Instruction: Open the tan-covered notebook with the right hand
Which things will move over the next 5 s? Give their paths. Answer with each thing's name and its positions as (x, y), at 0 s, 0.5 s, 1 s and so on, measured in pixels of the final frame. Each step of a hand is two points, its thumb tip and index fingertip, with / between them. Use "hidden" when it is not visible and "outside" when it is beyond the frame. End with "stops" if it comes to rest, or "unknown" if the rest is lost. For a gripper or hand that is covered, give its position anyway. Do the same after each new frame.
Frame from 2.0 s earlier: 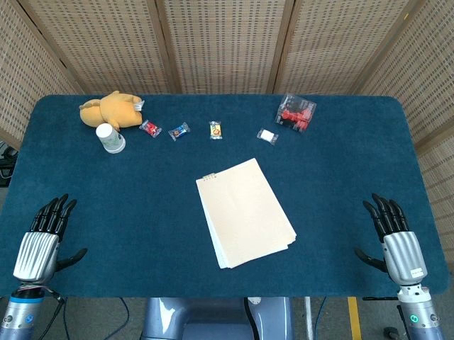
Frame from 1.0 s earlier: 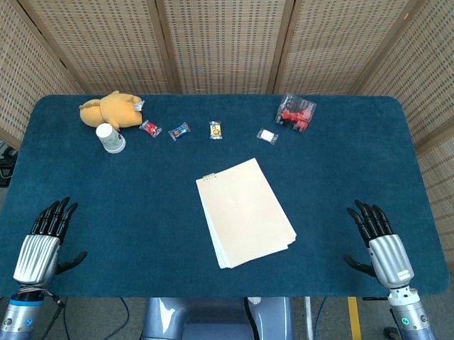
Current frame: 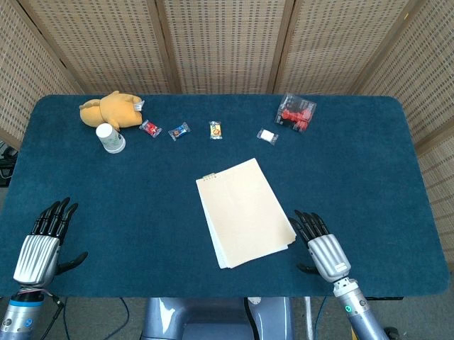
tan-covered notebook: (245, 213) (245, 213) (245, 213) (245, 213) (245, 213) (244, 211) (243, 205) (243, 204) (241, 203) stops
right robot hand: (298, 266)/(289, 219) (284, 265)/(273, 220) (273, 263)/(260, 220) (268, 261)/(256, 216) (265, 259)/(253, 215) (262, 253)/(250, 212) (260, 242)/(249, 207) (261, 237)/(247, 195) (255, 238)/(240, 198) (251, 230)/(240, 202) (254, 225)/(247, 210)

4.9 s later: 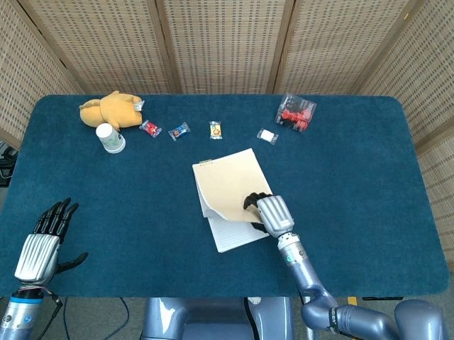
tan-covered notebook: (237, 200) (247, 211) (264, 227) (277, 242) (289, 252) (291, 256) (285, 251) (277, 244) (269, 238) (265, 233) (260, 228)
right robot hand: (251, 222)/(245, 208) (267, 235)/(259, 219) (290, 254)/(279, 235) (303, 275)/(291, 254) (317, 289)/(304, 268) (319, 291)/(305, 269) (304, 266)/(290, 245) (285, 237)/(269, 218) (264, 214)/(249, 197) (254, 196)/(240, 180) (244, 187)/(231, 171)

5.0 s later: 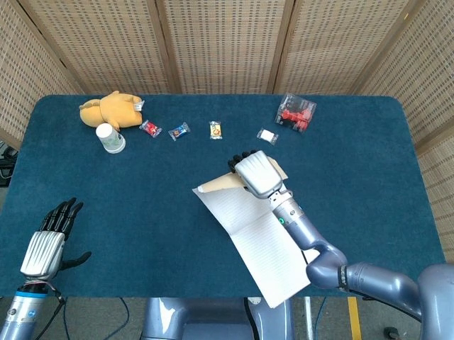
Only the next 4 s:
tan-covered notebook: (260, 228) (255, 224) (249, 220) (246, 218) (243, 218) (241, 218) (238, 213) stops
left robot hand: (91, 252)/(83, 203) (92, 252)/(85, 203) (93, 253)/(86, 204) (93, 253)/(87, 204) (95, 254)/(89, 204) (95, 254)/(90, 204) (94, 254)/(89, 204) (94, 255)/(89, 206) (97, 260)/(93, 210)
right robot hand: (244, 187)/(231, 171) (231, 176)/(220, 161) (216, 171)/(205, 157) (205, 167)/(195, 153) (200, 177)/(184, 152) (191, 181)/(170, 147) (196, 179)/(171, 140) (246, 186)/(226, 142) (305, 218)/(299, 170)

